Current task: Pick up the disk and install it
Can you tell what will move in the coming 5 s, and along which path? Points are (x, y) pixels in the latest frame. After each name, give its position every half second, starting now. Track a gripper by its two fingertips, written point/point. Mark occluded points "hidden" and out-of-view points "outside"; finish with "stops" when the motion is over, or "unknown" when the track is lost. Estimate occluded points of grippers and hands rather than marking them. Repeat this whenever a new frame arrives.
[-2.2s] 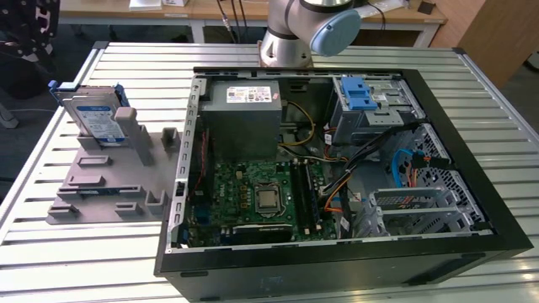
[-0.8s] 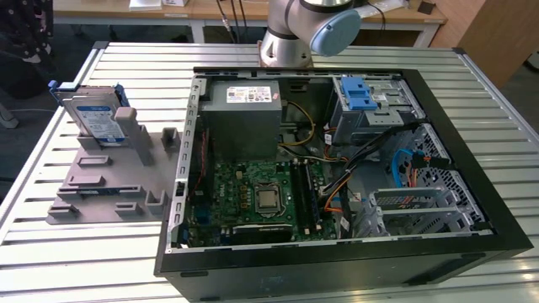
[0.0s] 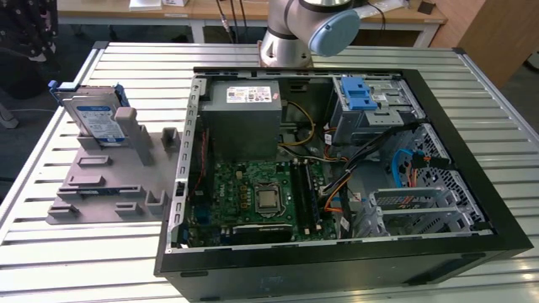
gripper: (56, 72)/(56, 73) (58, 73)/(55, 76) (63, 69)/(52, 81) (66, 70)/(52, 87) (69, 73)/(55, 92) (71, 77)/(57, 96) (72, 78)/(59, 97) (73, 80)/(61, 99) (75, 81)/(63, 100) (76, 83)/(65, 103) (79, 88)/(68, 106)

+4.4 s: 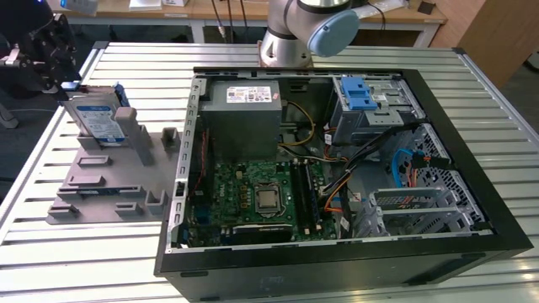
gripper: (76, 83)/(64, 102) (78, 87)/(67, 105) (79, 91)/(70, 107) (78, 95)/(71, 107) (79, 95)/(72, 108) (81, 96)/(72, 111) (82, 96)/(73, 112) (82, 97)/(74, 112) (82, 99)/(75, 111) stops

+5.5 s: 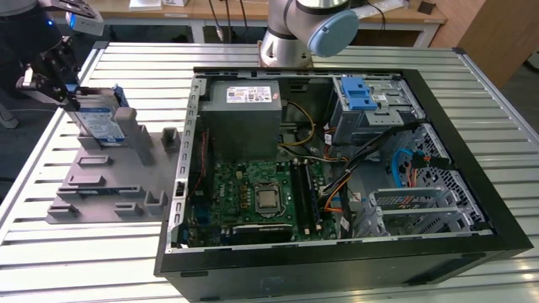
hard disk in blue caddy: (100, 116) (100, 116) (100, 116) (100, 116) (100, 116) (98, 113) (97, 110) (96, 108) stops
gripper: (80, 102)/(75, 112) (81, 100)/(74, 113) (80, 100)/(73, 113) (80, 101)/(74, 112) (79, 100)/(73, 110) (77, 97)/(71, 107) (76, 95)/(70, 105) (73, 91)/(68, 102) stops

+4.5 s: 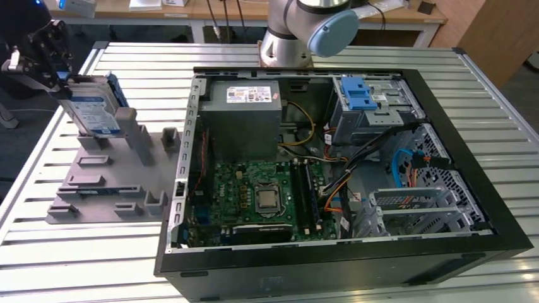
hard disk in blue caddy: (94, 106) (94, 105) (94, 104) (93, 102) (92, 100) (91, 98) (89, 96) (88, 92) (86, 89) (84, 85) (82, 83)
gripper: (72, 90)/(67, 100) (72, 90)/(66, 100) (71, 88)/(65, 99) (70, 86)/(64, 97) (69, 84)/(62, 94) (67, 81)/(60, 91) (65, 79)/(59, 89) (63, 75)/(56, 85) (60, 70)/(53, 81) (58, 67)/(51, 77) (56, 65)/(49, 75)

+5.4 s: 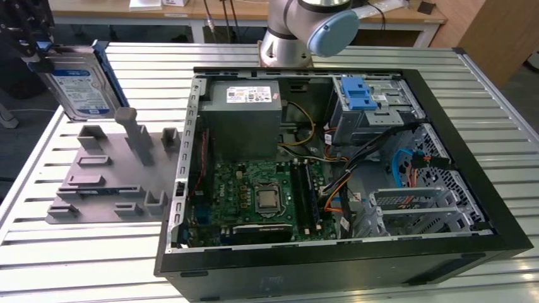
hard disk in blue caddy: (82, 82) (80, 78) (79, 75) (77, 72) (76, 69) (74, 66) (72, 62) (70, 57) (67, 50) (62, 41) (58, 35)
gripper: (55, 63)/(48, 74) (53, 59)/(46, 70) (51, 56)/(44, 67) (48, 52)/(41, 63) (46, 49)/(38, 59) (43, 45)/(36, 55) (41, 41)/(33, 51) (38, 36)/(29, 46) (32, 28)/(24, 38) (27, 18)/(18, 29) (22, 12)/(13, 22)

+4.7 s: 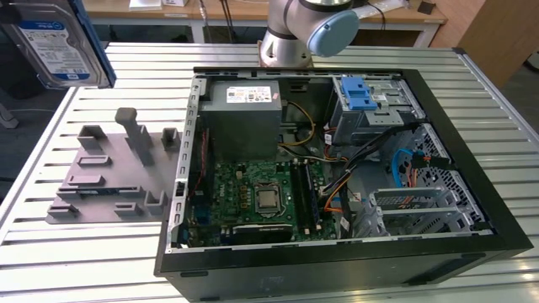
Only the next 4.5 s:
hard disk in blue caddy: (60, 38) (57, 33) (53, 29) (50, 29) (47, 29) (44, 29) (49, 32) (53, 31) stops
gripper: (24, 15)/(15, 25) (21, 10)/(12, 20) (15, 1)/(5, 11) outside/(0, 5) outside (3, 3)/outside (8, 5)/outside (16, 6)/(5, 17) outside/(0, 9) outside

